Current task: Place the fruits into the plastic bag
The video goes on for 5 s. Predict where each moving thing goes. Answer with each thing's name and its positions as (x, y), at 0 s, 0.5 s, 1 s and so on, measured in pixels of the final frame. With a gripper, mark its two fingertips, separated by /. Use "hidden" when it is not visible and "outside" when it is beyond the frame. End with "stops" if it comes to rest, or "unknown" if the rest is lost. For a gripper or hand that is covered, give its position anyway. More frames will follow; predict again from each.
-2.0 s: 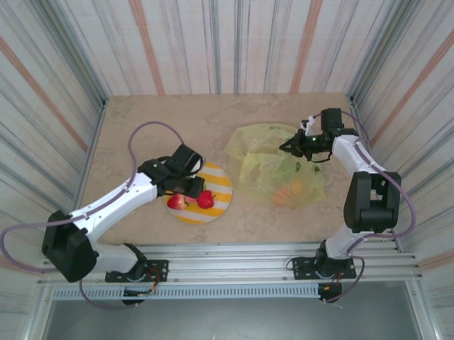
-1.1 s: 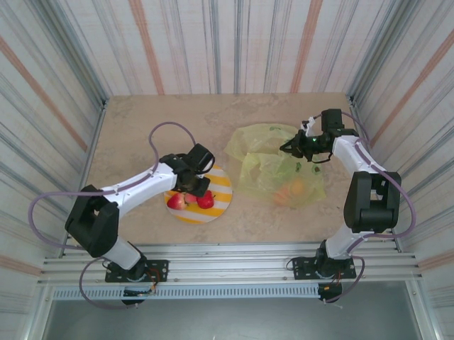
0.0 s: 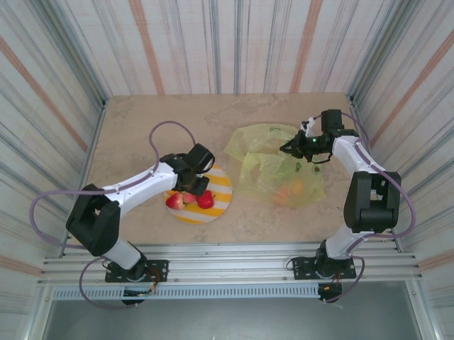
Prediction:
pink peach: (189, 195) hidden (223, 160) (249, 157) hidden hidden (264, 183) (264, 183) (264, 183) (273, 187) (283, 192)
reddish orange fruit: (282, 197) (282, 197) (282, 197) (283, 198) (283, 198) (283, 198) (283, 198) (283, 198) (283, 198) (288, 198) (292, 199)
robot's left gripper: (196, 187)/(197, 187) (203, 170)/(203, 170) (228, 152)/(228, 152) (257, 155)/(257, 155) (273, 157)/(273, 157) (270, 161)/(274, 160) (261, 159)/(271, 160) (229, 157)/(246, 161) (216, 158)/(235, 159) (238, 162)/(239, 162) (253, 161)/(253, 161)
robot's right gripper: (280, 149)/(280, 149) (280, 150)/(280, 150) (276, 150)/(276, 150) (273, 150)/(273, 150) (270, 147)/(270, 147) (270, 147)/(270, 148) (274, 148)/(274, 148) (276, 149)/(276, 149) (276, 150)/(276, 150) (281, 151)/(281, 151) (295, 157)/(295, 157)

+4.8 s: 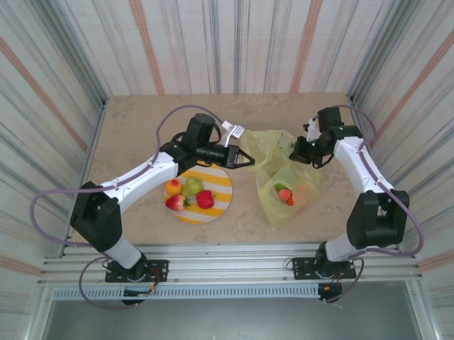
red apple: (206, 200) (206, 200) (206, 200) (206, 200) (206, 200) hidden hidden hidden (247, 159) hidden hidden
translucent yellow-green plastic bag: (282, 174) (278, 170) (274, 167) (270, 169) (270, 169) (270, 169) (270, 169) (270, 169) (273, 169) stops
robot's left gripper: (253, 162)/(253, 162) (240, 153)/(240, 153) (219, 157)/(229, 154) (195, 182)/(214, 185) (193, 201)/(214, 204) (197, 198)/(218, 202) (205, 199)/(219, 203) (217, 180)/(231, 184) (244, 168)/(257, 171) (248, 151)/(262, 153) (256, 155)/(272, 157)
robot's right gripper: (290, 158)/(290, 158) (293, 151)/(293, 151) (284, 147)/(285, 147) (283, 147)/(283, 147) (281, 147)/(281, 147) (281, 149)/(281, 149) (281, 150)/(281, 150) (281, 150)/(281, 150) (280, 150)/(280, 150) (279, 150)/(279, 150) (276, 150)/(276, 150)

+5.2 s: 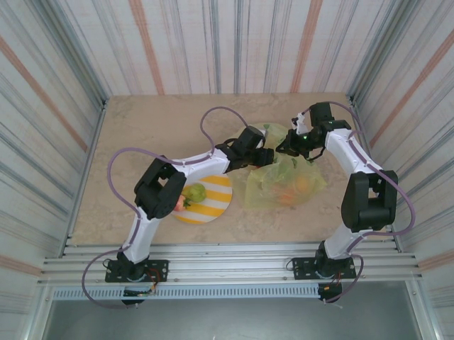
robot's left gripper: (256, 154)/(274, 157) (252, 153)/(271, 156) (236, 164)/(254, 169) (199, 159)/(219, 163) (164, 184)/(186, 184) (168, 199)/(191, 201) (186, 187)/(208, 198) (187, 186)/(204, 199) (189, 187)/(203, 198) (197, 175)/(212, 184) (221, 175)/(235, 180)

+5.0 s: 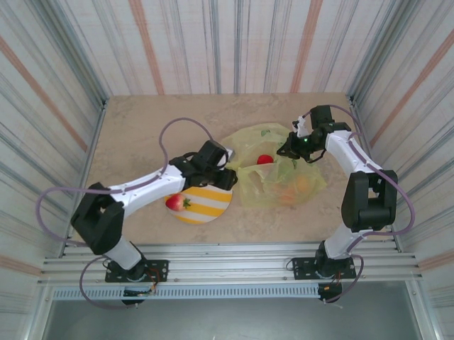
green pear: hidden (244, 168) (258, 161) (257, 154) (255, 160) (254, 162) (253, 163) (253, 163) (253, 162) (253, 162) (257, 160)
robot's left gripper: (222, 175)/(235, 180) (240, 168)/(252, 169) (252, 162)/(265, 162) (255, 147)/(269, 146) (254, 145)/(272, 145) (253, 150)/(271, 151) (234, 168)/(252, 172) (226, 182)/(242, 183) (227, 185)/(239, 186) (233, 182)/(237, 182) (239, 176)/(239, 176)

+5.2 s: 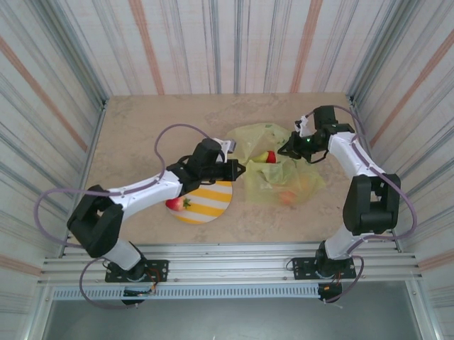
green pear: (260, 159) (267, 169) (259, 169) (255, 170) (254, 169) (254, 168) (254, 167) (254, 167) (254, 167) (254, 167) hidden
small yellow-orange fruit: hidden hidden hidden hidden hidden hidden hidden (183, 176) (223, 155) (254, 150) (261, 156)
translucent yellow-green plastic bag: (275, 164) (273, 162) (266, 168) (262, 171) stops
reddish orange fruit: (287, 198) (285, 201) (281, 202) stops
round orange: (302, 185) (297, 192) (294, 192) stops
robot's left gripper: (244, 169)/(244, 169) (250, 164)/(251, 164) (229, 177)/(232, 177) (195, 170)/(211, 171) (161, 191)/(185, 189) (161, 189)/(185, 187) (168, 185)/(186, 184) (174, 180)/(189, 180) (215, 152)/(229, 157) (256, 143)/(269, 150) (256, 154)/(268, 162)
robot's right gripper: (278, 152)/(278, 152) (289, 145)/(289, 145) (284, 145)/(284, 145) (279, 145)/(279, 145) (276, 145)/(276, 145) (275, 145)/(275, 145) stops

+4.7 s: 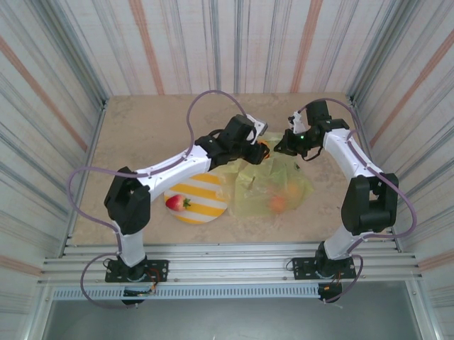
green pear: (254, 167) hidden hidden (256, 159) stops
small yellow-orange fruit: (261, 149) (261, 159) hidden (246, 163) (248, 170) (252, 177) stops
strawberry: (177, 203) (177, 203) (177, 203) (177, 203) (177, 203) (177, 203) (177, 203) hidden hidden hidden (184, 189)
robot's left gripper: (254, 145)/(267, 151) (256, 158)/(269, 166) (241, 156)/(255, 160) (243, 150)/(260, 154) (241, 149)/(260, 154) (237, 160)/(254, 167) (188, 167)/(208, 171) (169, 207)/(189, 203) (175, 209)/(195, 206) (179, 196)/(199, 194) (181, 187)/(201, 185)

